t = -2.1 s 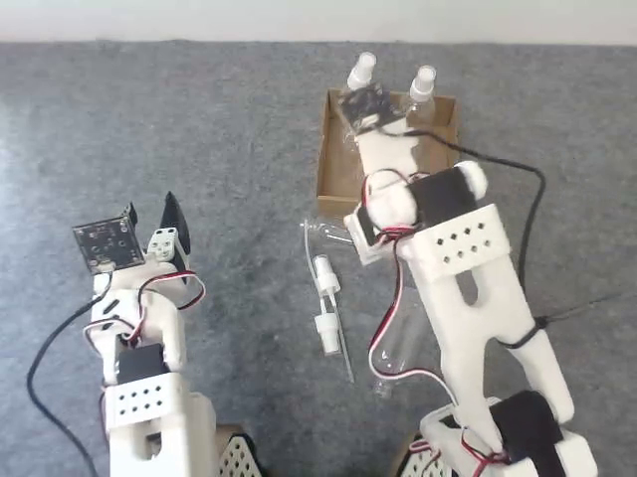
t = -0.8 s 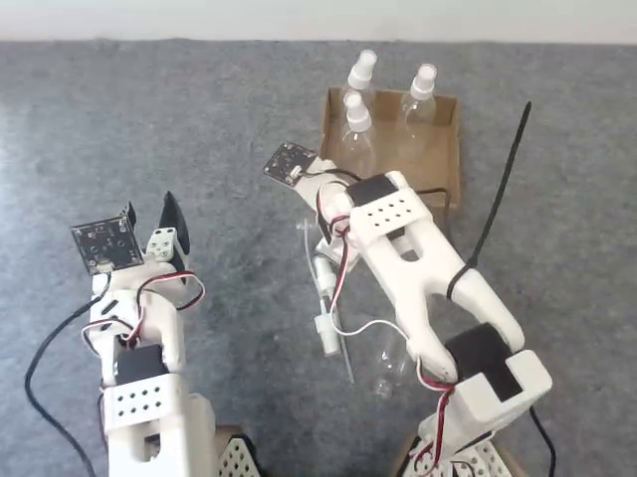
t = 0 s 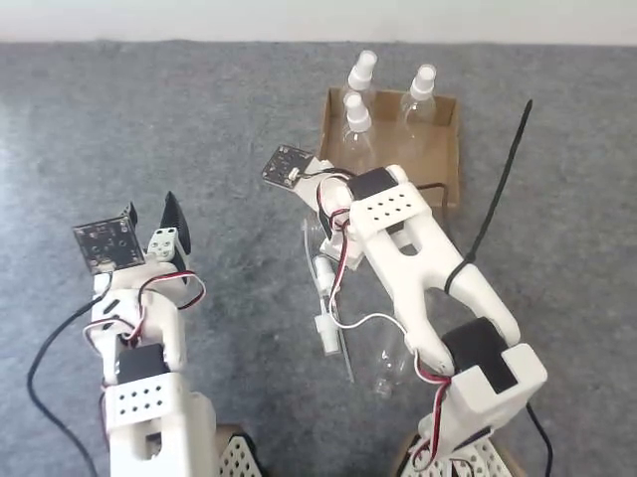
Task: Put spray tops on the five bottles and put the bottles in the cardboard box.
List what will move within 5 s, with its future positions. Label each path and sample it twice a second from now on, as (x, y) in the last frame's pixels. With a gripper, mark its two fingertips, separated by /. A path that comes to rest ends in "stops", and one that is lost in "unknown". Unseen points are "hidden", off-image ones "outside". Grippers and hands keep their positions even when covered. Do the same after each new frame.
clear plastic bottle: (360, 241) (360, 241) (358, 248) (358, 242) hidden (490, 238) hidden hidden hidden hidden hidden
right gripper: (336, 254)/(356, 220) (338, 257)/(356, 223) (341, 262)/(356, 229) (344, 256)/(360, 222) (373, 253)/(393, 218) (470, 248)/(494, 215) (545, 303)/(571, 270) (543, 344)/(570, 313) (530, 342)/(559, 313) (518, 340)/(547, 313) (510, 340)/(540, 315)

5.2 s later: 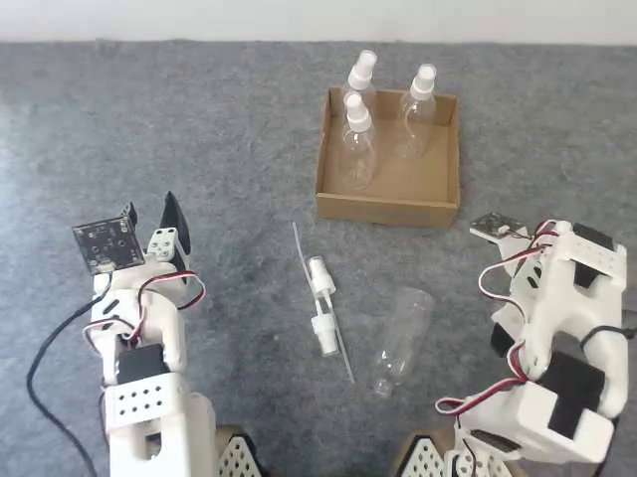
clear plastic bottle: hidden hidden (532, 343) (527, 324) hidden hidden (460, 250) (456, 246) (451, 241) (469, 236) (485, 234)
left gripper: (130, 203)/(169, 192) (130, 203)/(169, 192) (130, 203)/(169, 192) (130, 203)/(169, 192) (130, 203)/(169, 192) (130, 203)/(169, 192) (130, 203)/(169, 192) (135, 202)/(173, 191) (140, 201)/(178, 191) (169, 205)/(208, 200) (224, 215)/(271, 226)
right gripper: (507, 340)/(538, 316) (508, 344)/(539, 319) (505, 333)/(542, 311) (491, 304)/(536, 286) (470, 283)/(521, 269) (453, 268)/(506, 257) (436, 252)/(491, 244) (429, 241)/(484, 237) (425, 232)/(479, 231) (443, 222)/(495, 231) (460, 219)/(511, 233)

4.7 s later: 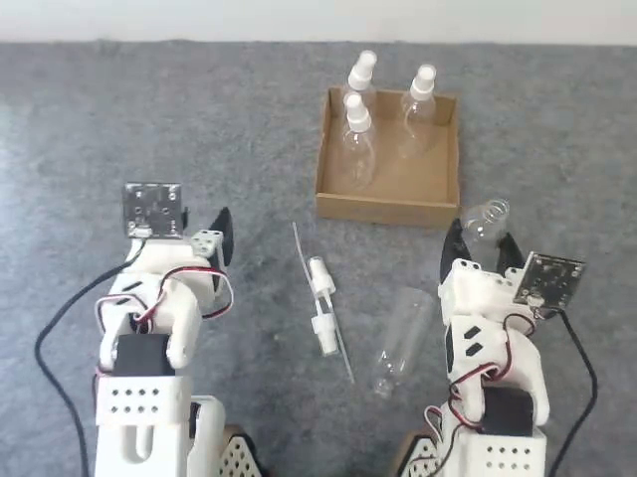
white spray top with tube: (328, 304) (328, 304) (328, 304) (328, 304) (328, 304) (328, 304) (328, 304) (327, 305) (318, 309) (309, 312) (299, 315)
white spray top with tube: (317, 304) (317, 304) (317, 304) (317, 304) (317, 304) (317, 304) (317, 304) (315, 305) (304, 307) (291, 309) (278, 310)
left gripper: (186, 208)/(226, 207) (249, 220)/(301, 238) (269, 230)/(319, 245) (286, 246)/(332, 256) (288, 260)/(328, 265) (273, 255)/(312, 259) (273, 251)/(315, 255) (282, 256)/(331, 259) (276, 262)/(313, 262) (277, 268)/(303, 267) (287, 271)/(305, 272)

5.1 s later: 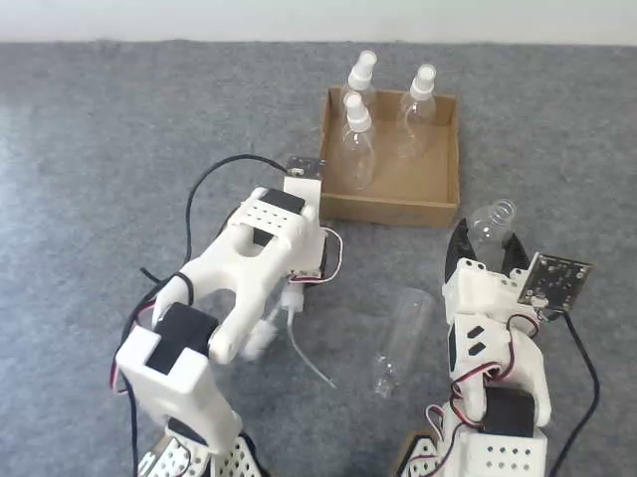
clear plastic bottle: (488, 234) (488, 234) (488, 234) (445, 234) (402, 234) (368, 241) (349, 258) (338, 270) (338, 275) (334, 278) (329, 283)
white spray top with tube: (298, 316) (274, 298) (273, 283) (253, 268) (233, 253) (218, 242) (211, 239) (201, 226) (193, 206) (200, 200) (226, 209)
white spray top with tube: (276, 310) (249, 300) (246, 301) (244, 297) (243, 293) stops
left gripper: (289, 271)/(306, 273) (268, 252)/(285, 254) (259, 231)/(277, 233) (234, 221)/(254, 222) (209, 211)/(231, 211) (191, 205)/(214, 204) (182, 202)/(205, 201) (168, 193)/(193, 190) (152, 180)/(181, 176) (150, 177)/(182, 174) (177, 181)/(209, 180)
right gripper: (463, 219)/(513, 234) (463, 219)/(513, 234) (463, 219)/(513, 234) (417, 222)/(467, 222) (372, 226)/(422, 211) (337, 235)/(386, 211) (318, 255)/(362, 226) (307, 269)/(348, 238) (306, 275)/(347, 244) (302, 280)/(342, 248) (299, 286)/(336, 252)

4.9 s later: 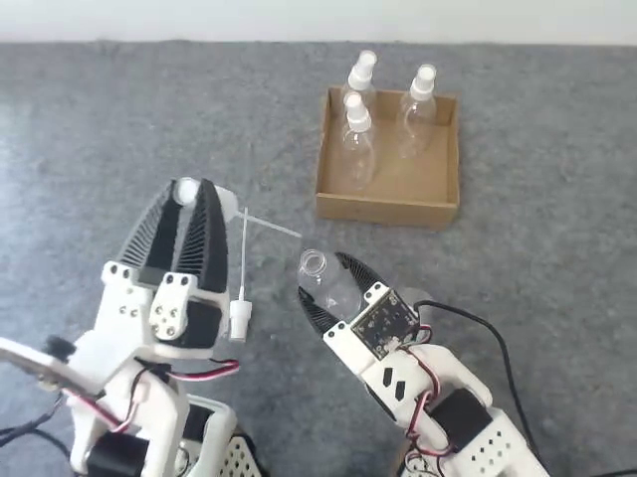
clear plastic bottle: (329, 283) (329, 283) (329, 283) (329, 283) (326, 287) (323, 291) (323, 291) (325, 290) (328, 286) (335, 282) (345, 275)
white spray top with tube: (224, 207) (236, 216) (239, 218) (227, 219) (244, 221) (265, 224) (274, 234) (286, 244) (304, 257) (320, 261) (333, 254)
left gripper: (173, 180)/(205, 179) (192, 184)/(222, 184) (196, 186)/(226, 186) (179, 191)/(211, 191) (197, 194)/(228, 197) (221, 198)/(252, 202) (233, 205)/(262, 210) (250, 213)/(277, 219) (275, 223)/(301, 231) (286, 228)/(315, 237) (275, 227)/(316, 237)
right gripper: (299, 286)/(336, 252) (299, 286)/(336, 252) (299, 286)/(336, 252) (299, 286)/(336, 252) (296, 291)/(332, 256) (293, 295)/(328, 259) (293, 295)/(328, 259) (294, 294)/(330, 259) (297, 291)/(333, 257) (304, 285)/(341, 253) (315, 276)/(355, 247)

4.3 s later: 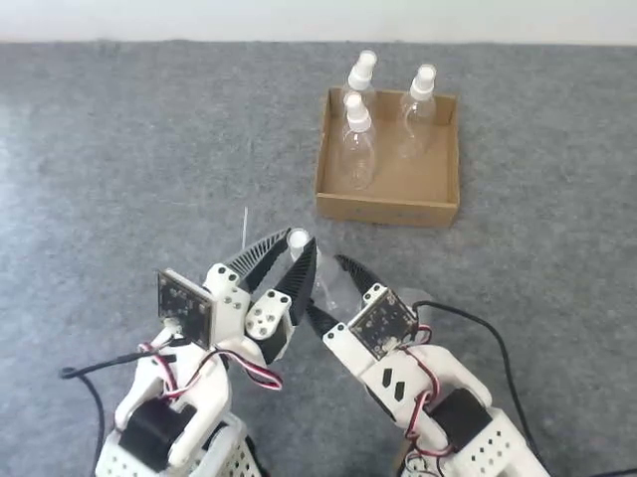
clear plastic bottle: (330, 284) (341, 278) (352, 271) (362, 264) (388, 238) (390, 224) (379, 225) (364, 216) (394, 207) (417, 204) (436, 203)
white spray top with tube: (315, 264) (327, 257) (340, 249) (353, 241) (393, 208) (403, 197) (396, 202) (395, 222) (428, 217) (446, 212) (458, 209)
left gripper: (290, 229)/(315, 237) (279, 227)/(316, 237) (269, 226)/(317, 237) (259, 225)/(318, 236) (271, 229)/(329, 244) (303, 237)/(355, 262) (318, 233)/(365, 269) (303, 220)/(354, 250) (296, 215)/(350, 240) (273, 213)/(313, 229) (245, 210)/(267, 217)
right gripper: (300, 289)/(335, 255) (311, 280)/(349, 249) (322, 271)/(363, 243) (333, 261)/(377, 236) (361, 225)/(413, 210) (365, 211)/(424, 200) (356, 216)/(417, 205) (349, 222)/(407, 207) (380, 208)/(440, 203) (399, 202)/(460, 198) (413, 199)/(475, 193)

